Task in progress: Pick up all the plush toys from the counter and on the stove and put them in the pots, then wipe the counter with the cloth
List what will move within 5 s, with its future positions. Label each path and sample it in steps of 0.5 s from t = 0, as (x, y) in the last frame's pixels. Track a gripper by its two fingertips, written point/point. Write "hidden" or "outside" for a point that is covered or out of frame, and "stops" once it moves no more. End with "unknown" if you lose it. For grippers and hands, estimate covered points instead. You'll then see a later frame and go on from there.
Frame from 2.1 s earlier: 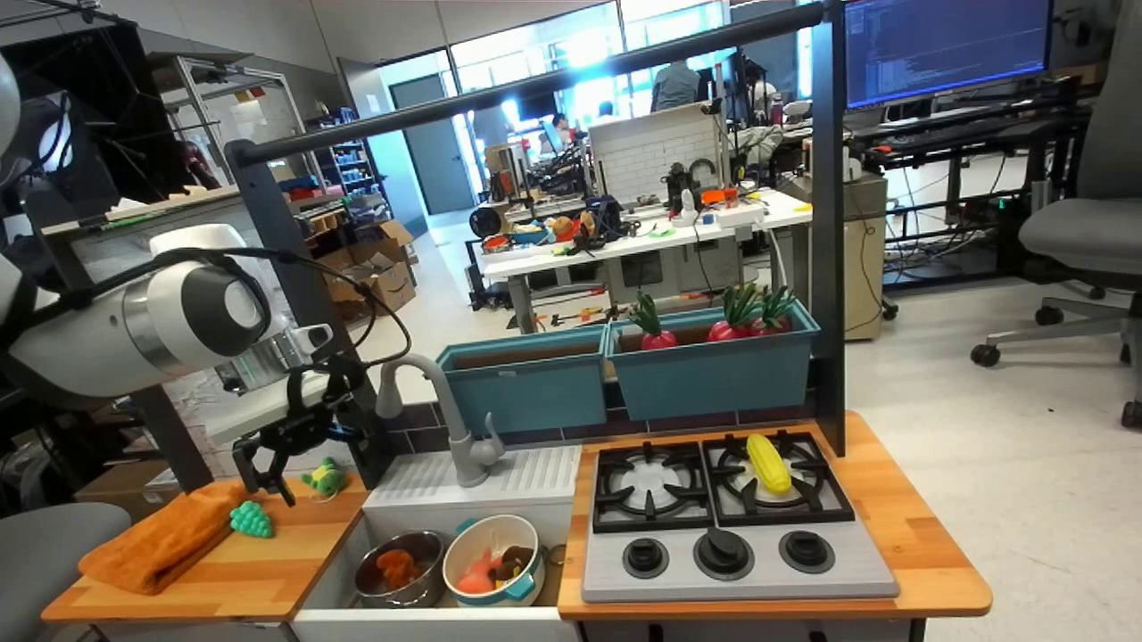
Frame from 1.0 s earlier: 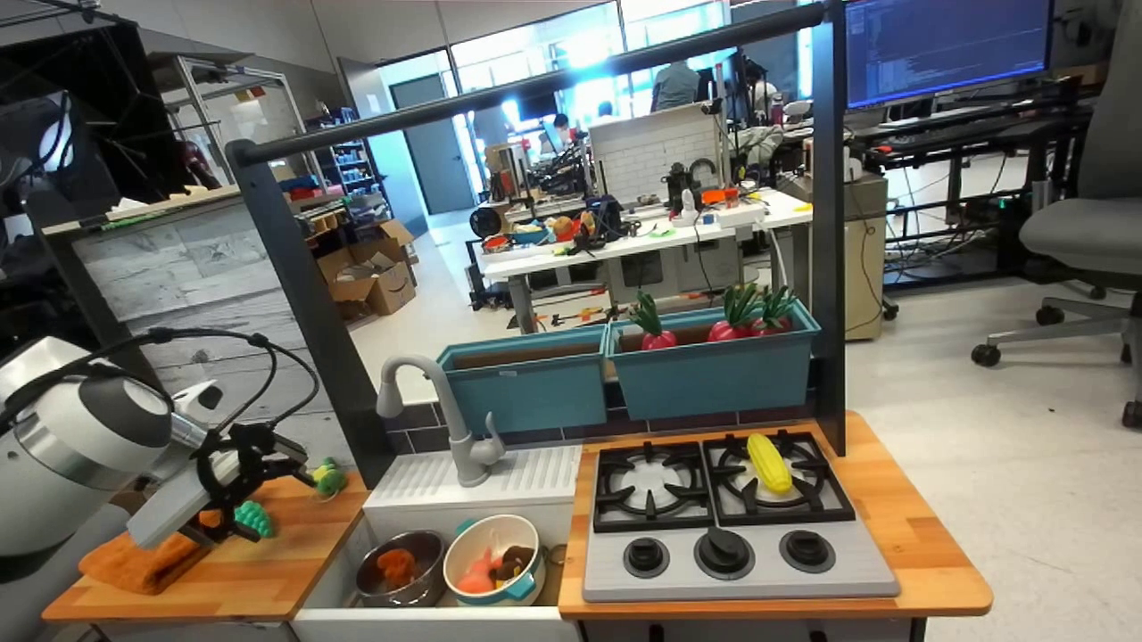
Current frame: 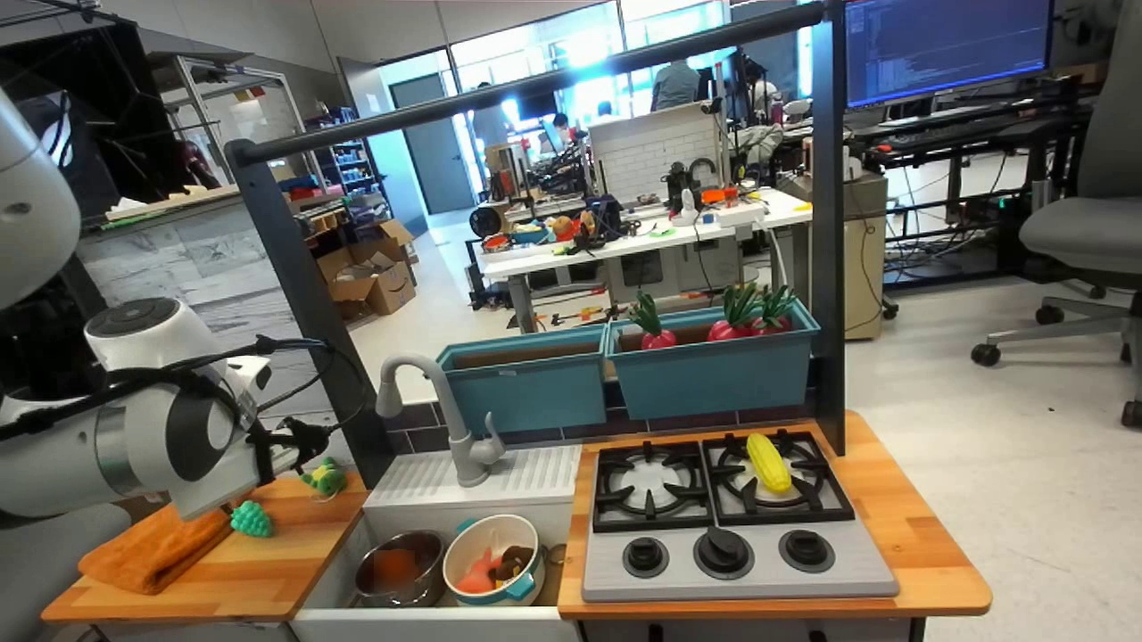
green plush grapes: (252, 519) (252, 519) (254, 518) (257, 516) (259, 515) (323, 507) (446, 526) (527, 557) (551, 570) stops
gripper: (297, 473)/(233, 509) (296, 490)/(232, 529) (289, 500)/(232, 546) (286, 510)/(253, 539) (282, 514)/(259, 537) (326, 483)/(302, 508) (486, 530)/(460, 554) (531, 536)/(501, 561) (500, 493)/(447, 541) (390, 469)/(330, 520) (311, 435)/(256, 489)

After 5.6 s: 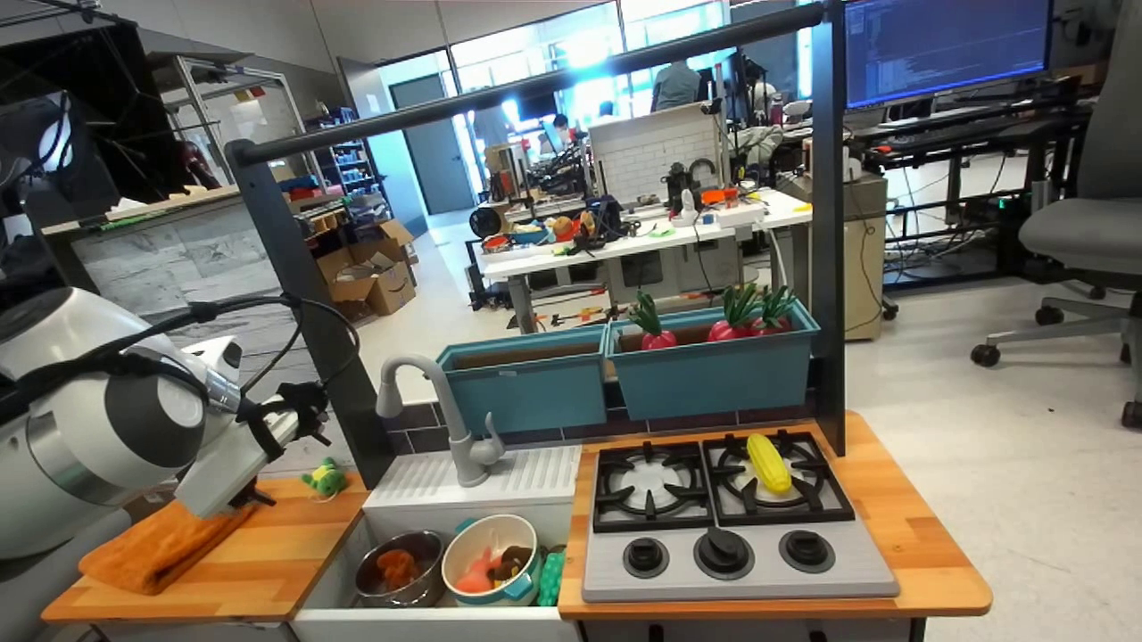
green and yellow plush toy: (325, 478) (325, 478) (325, 478) (323, 481) (317, 488) (340, 503) (369, 520) (397, 536) (425, 553) stops
gripper: (323, 445)/(273, 499) (331, 459)/(289, 513) (335, 459)/(299, 510) (331, 468)/(308, 501) (322, 481)/(315, 491) (334, 498)/(328, 506) (398, 525)/(391, 535) (394, 515)/(361, 558) (286, 435)/(233, 493) (250, 430)/(187, 485) (210, 501)/(124, 542)

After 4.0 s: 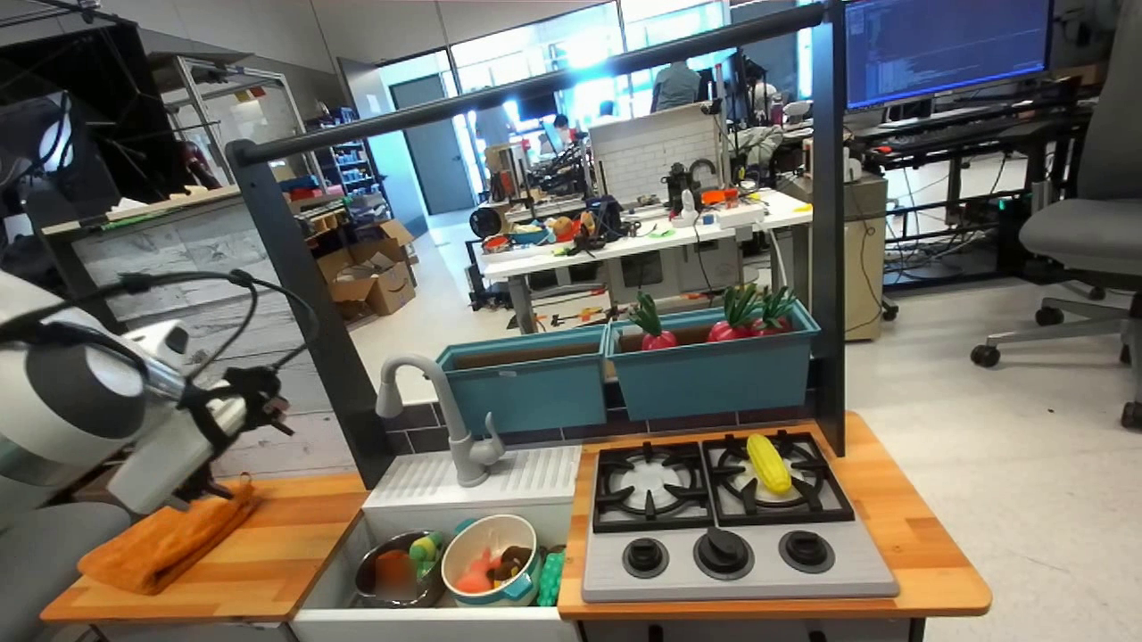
orange cloth: (169, 537) (169, 537) (169, 537) (169, 537) (169, 537) (169, 537) (169, 537) (168, 545) (200, 546) (247, 537) (257, 535)
gripper: (286, 435)/(233, 493) (250, 430)/(187, 485) (210, 501)/(124, 542) (218, 452)/(141, 480) (218, 468)/(141, 497) (180, 490)/(104, 530) (193, 502)/(120, 542) (198, 559)/(121, 600) (229, 574)/(151, 608) (263, 520)/(193, 553) (259, 487)/(192, 524)

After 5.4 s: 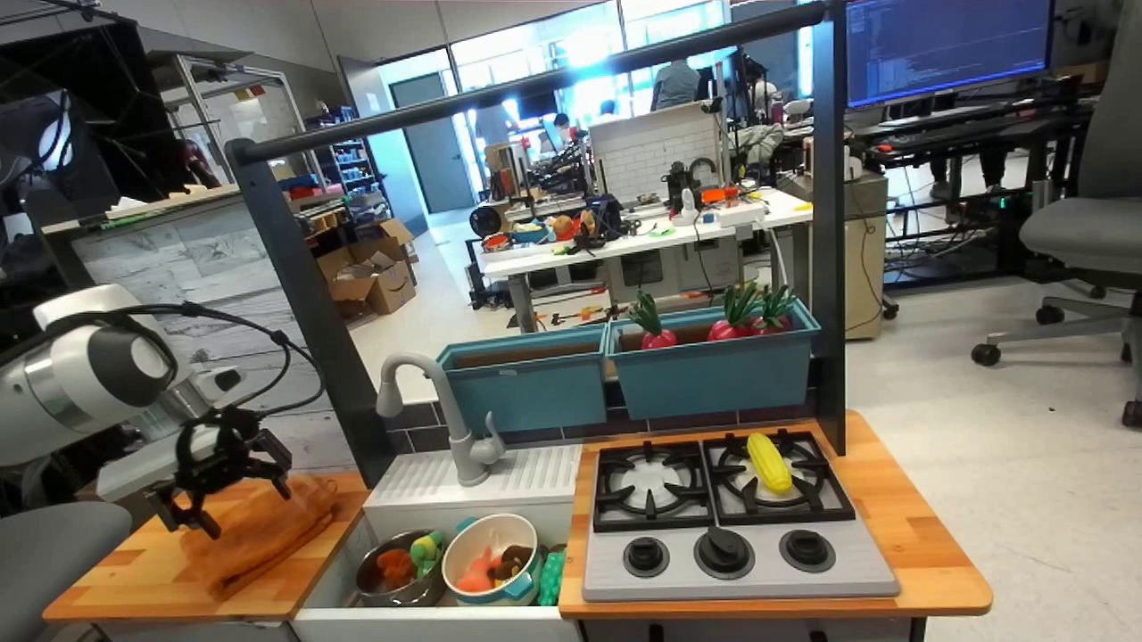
orange cloth: (257, 535) (257, 536) (236, 538) (194, 537) (186, 546) (240, 550) (246, 560) (166, 552) (164, 556) (218, 562) (200, 560)
gripper: (287, 498)/(223, 534) (322, 500)/(263, 535) (301, 529)/(241, 570) (259, 511)/(205, 554) (233, 541)/(170, 580) (311, 536)/(253, 567) (306, 543)/(246, 583) (211, 536)/(151, 581) (227, 547)/(163, 584) (290, 556)/(227, 584) (278, 554)/(213, 592)

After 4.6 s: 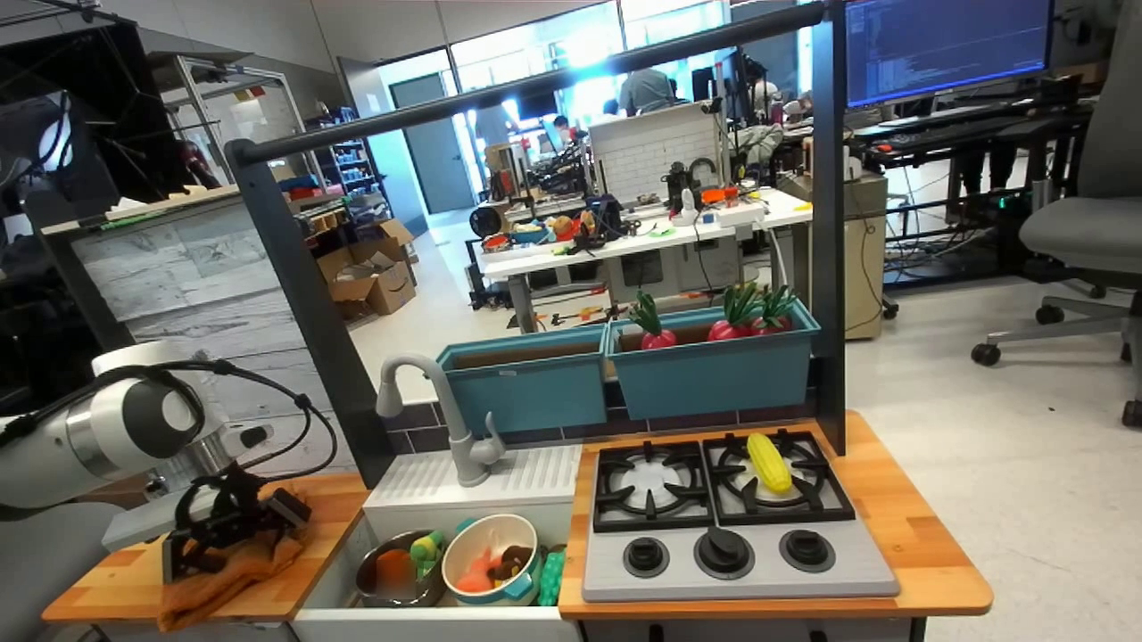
orange cloth: (228, 564) (193, 558) (161, 558) (213, 555) (239, 565) (229, 564) (225, 562) (222, 560) (171, 563) (138, 563) (210, 559)
gripper: (293, 562)/(229, 590) (262, 549)/(198, 587) (217, 547)/(151, 585) (273, 548)/(210, 577) (303, 567)/(237, 592) (279, 537)/(211, 571) (266, 556)/(195, 591) (264, 554)/(194, 589) (222, 536)/(155, 570) (172, 576)/(95, 607) (274, 567)/(208, 590)

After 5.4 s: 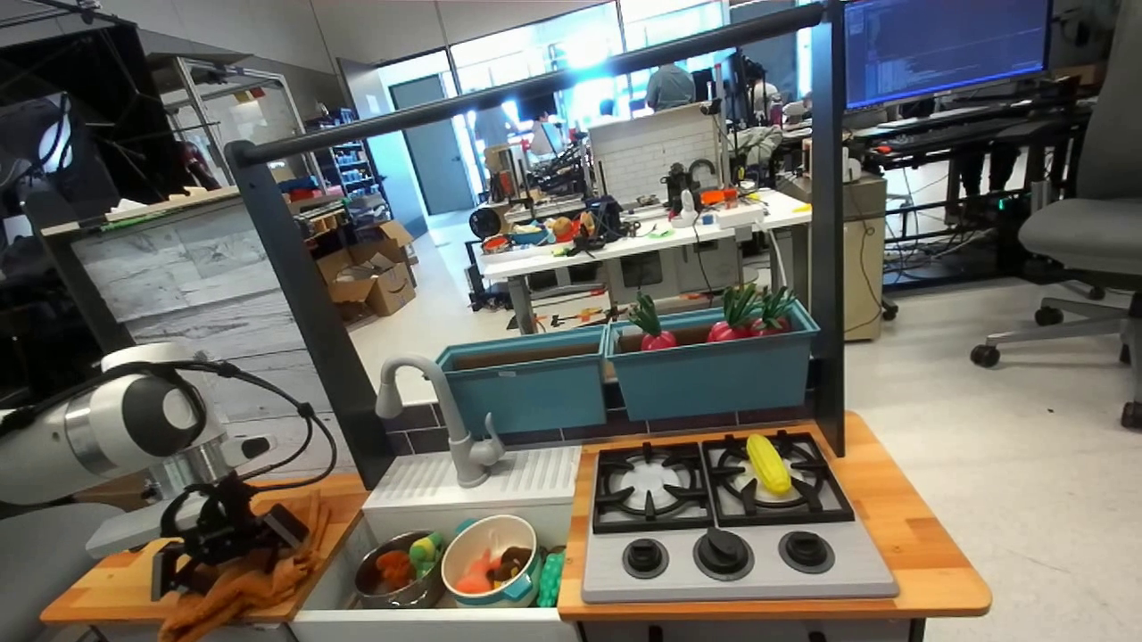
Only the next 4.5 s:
orange cloth: (245, 565) (193, 565) (213, 564) (269, 561) (257, 553) (245, 546) (229, 545) (210, 552) (222, 553) (265, 555)
gripper: (288, 584)/(219, 612) (219, 573)/(148, 612) (261, 567)/(195, 600) (305, 573)/(242, 605) (212, 552)/(146, 593) (232, 549)/(169, 588) (315, 552)/(256, 583) (267, 557)/(203, 595) (265, 553)/(202, 593) (329, 565)/(269, 597)

